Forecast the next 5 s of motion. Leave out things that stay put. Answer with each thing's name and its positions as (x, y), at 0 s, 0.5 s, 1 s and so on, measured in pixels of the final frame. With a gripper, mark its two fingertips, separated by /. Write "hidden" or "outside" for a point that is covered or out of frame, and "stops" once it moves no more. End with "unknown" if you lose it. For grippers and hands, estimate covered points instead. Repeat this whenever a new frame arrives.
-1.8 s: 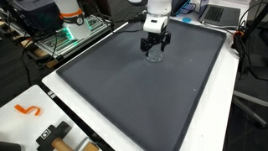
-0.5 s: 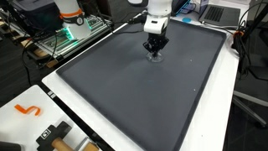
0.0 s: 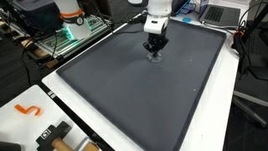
gripper: (154, 56)/(155, 56) (152, 57)/(157, 55) (151, 55)/(164, 50) (152, 49)/(166, 44) (155, 39)/(167, 35) (160, 29)/(168, 27) (163, 24)/(168, 24) (164, 23)/(165, 24) (160, 27)/(161, 27) (158, 31)/(159, 30) (159, 31)/(161, 29)

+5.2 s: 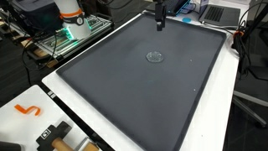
gripper: (160, 31)/(163, 27) (160, 32)/(166, 25) (159, 34)/(168, 23) (153, 35)/(166, 22) (148, 39)/(163, 25) (143, 47)/(159, 35) (143, 51)/(160, 40) (145, 54)/(162, 44) (148, 52)/(164, 42) (150, 47)/(165, 36) (151, 42)/(164, 31)

